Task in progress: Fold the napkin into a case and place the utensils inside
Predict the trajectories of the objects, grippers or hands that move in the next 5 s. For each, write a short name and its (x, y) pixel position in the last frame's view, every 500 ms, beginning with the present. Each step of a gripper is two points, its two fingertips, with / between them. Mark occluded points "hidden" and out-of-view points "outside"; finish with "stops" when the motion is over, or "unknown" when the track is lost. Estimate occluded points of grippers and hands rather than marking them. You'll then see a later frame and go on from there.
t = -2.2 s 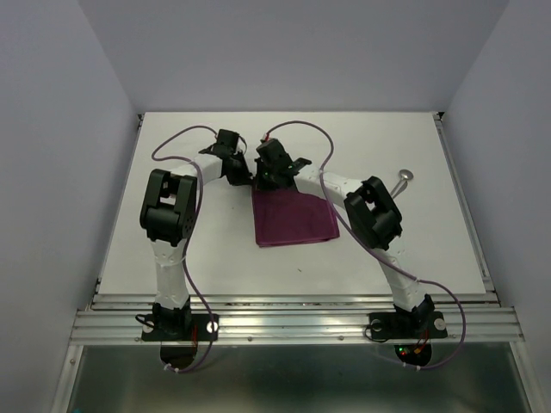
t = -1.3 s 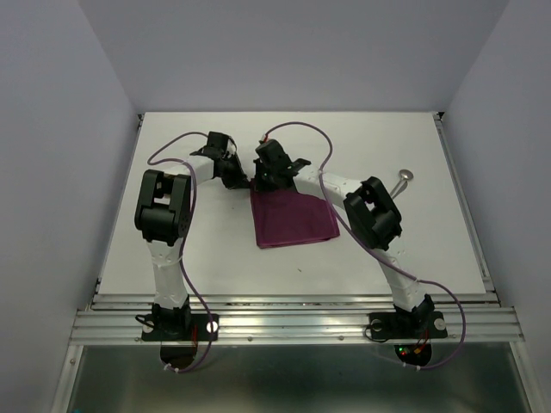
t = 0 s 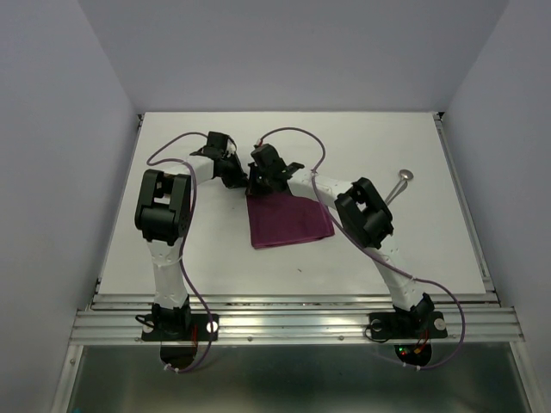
purple cloth napkin: (288, 210) (289, 210) (289, 211) (288, 210) (290, 208) (291, 207) (289, 209) (275, 216) stops
robot's left gripper: (249, 185)/(249, 185) (238, 180)/(241, 178) (243, 177)/(243, 177) (248, 183)/(248, 183) (246, 181)/(246, 181) (247, 167)/(247, 167) (267, 171)/(267, 171) (281, 173)/(287, 172) (297, 180)/(315, 182) (303, 188)/(320, 192) (301, 191)/(317, 196)
robot's right gripper: (245, 194)/(245, 194) (253, 187)/(260, 188) (309, 176)/(315, 178) (311, 172)/(311, 172) (312, 171)/(312, 171) (330, 164)/(330, 164) (331, 190)/(331, 190) (314, 213)/(314, 213) (353, 198)/(362, 203) (357, 196)/(367, 202) (357, 196)/(368, 202)

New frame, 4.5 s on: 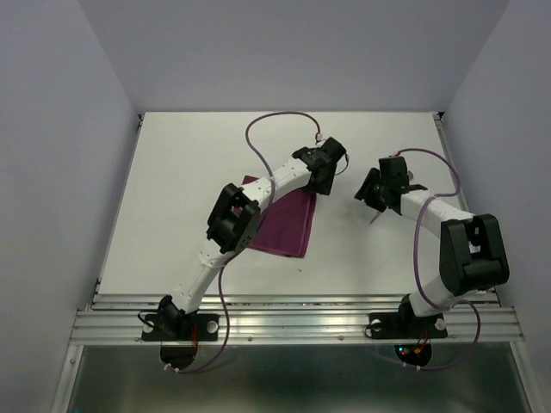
purple cloth napkin: (273, 217) (274, 216) (274, 216) (272, 216) (269, 215) (268, 215) (272, 216) (275, 216) (282, 224) (277, 228) (271, 230)
robot's left gripper: (303, 188)/(320, 192) (301, 191)/(317, 196) (310, 193)/(314, 194) (309, 190)/(309, 190) (305, 190)/(305, 190) (304, 189)/(304, 189) (299, 181)/(299, 181) (300, 179)/(300, 179) (300, 183)/(300, 183) (296, 186)/(296, 186) (296, 188)/(296, 188)
robot's right gripper: (357, 196)/(367, 202) (357, 196)/(368, 202) (357, 196)/(368, 202) (350, 196)/(362, 203) (304, 213)/(321, 219) (288, 213)/(299, 217) (284, 219)/(292, 221) (306, 219)/(306, 219) (316, 221)/(317, 221) (306, 219)/(317, 219) (291, 217)/(300, 217)

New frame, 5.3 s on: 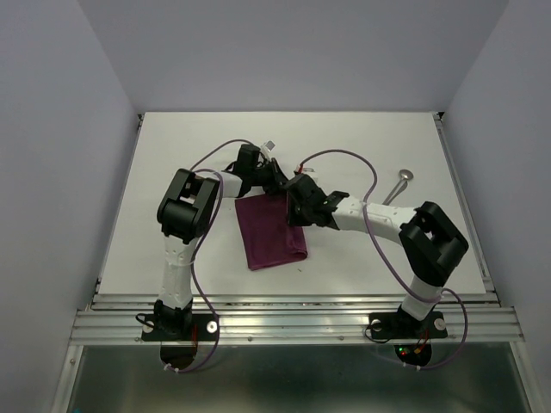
robot's left gripper: (296, 189)/(296, 189) (290, 190)/(294, 189) (277, 187)/(294, 181) (267, 177)/(275, 174) (262, 202)/(262, 202) (261, 203)/(261, 203) (262, 203)/(262, 203) (263, 200)/(263, 200) stops
robot's right gripper: (288, 219)/(293, 219) (286, 227)/(291, 227) (286, 227)/(290, 227) (285, 227)/(290, 227) (283, 224)/(290, 224) (282, 214)/(291, 213) (287, 213)/(288, 213) (288, 212)/(288, 212) (284, 214)/(284, 214) (278, 216)/(278, 216) (277, 212)/(287, 210)

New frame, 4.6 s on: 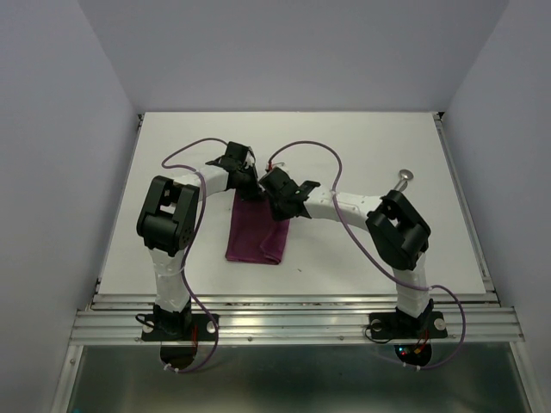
robot's right gripper: (277, 214)/(279, 214) (278, 211)/(291, 209) (281, 200)/(299, 199) (285, 197)/(296, 196) (284, 196)/(302, 195) (289, 196)/(309, 196) (292, 193)/(301, 193) (295, 192)/(295, 192) (291, 191)/(291, 191) stops

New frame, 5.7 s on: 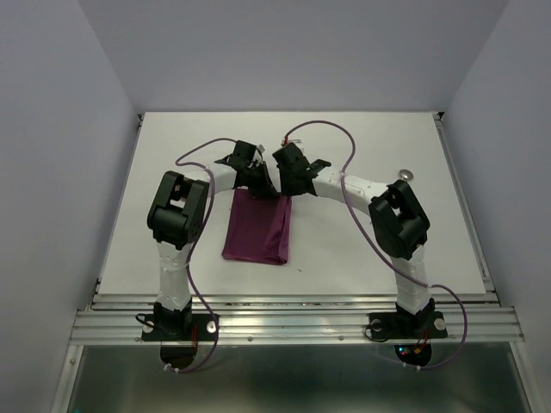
robot's left gripper: (278, 196)/(278, 196) (279, 196)/(279, 196) (278, 196)/(278, 196) (269, 190)/(269, 190) (259, 199)/(259, 199) stops
robot's right gripper: (288, 190)/(288, 190) (282, 189)/(282, 189) (277, 193)/(277, 193) (277, 197)/(277, 197) (276, 196)/(276, 196) (274, 195)/(274, 195) (266, 193)/(277, 192) (270, 190)/(277, 190) (275, 190)/(275, 190) (274, 190)/(274, 190) (270, 193)/(278, 193)

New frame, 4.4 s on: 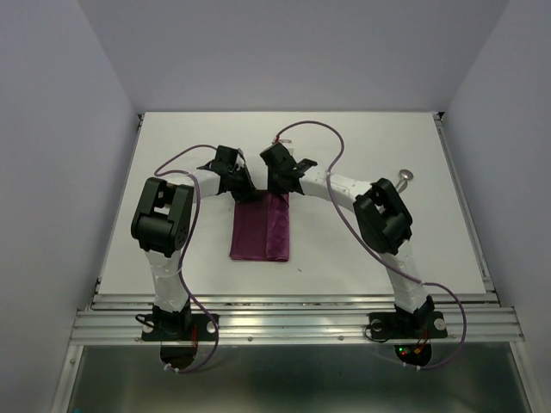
robot's right gripper: (274, 189)/(274, 189) (270, 193)/(275, 193) (271, 207)/(280, 206) (267, 220)/(277, 219) (274, 217)/(274, 217) (275, 217)/(275, 217) (272, 213)/(272, 213) (268, 212)/(278, 211) (293, 180)/(293, 180) (287, 190)/(287, 190) (282, 189)/(282, 189)

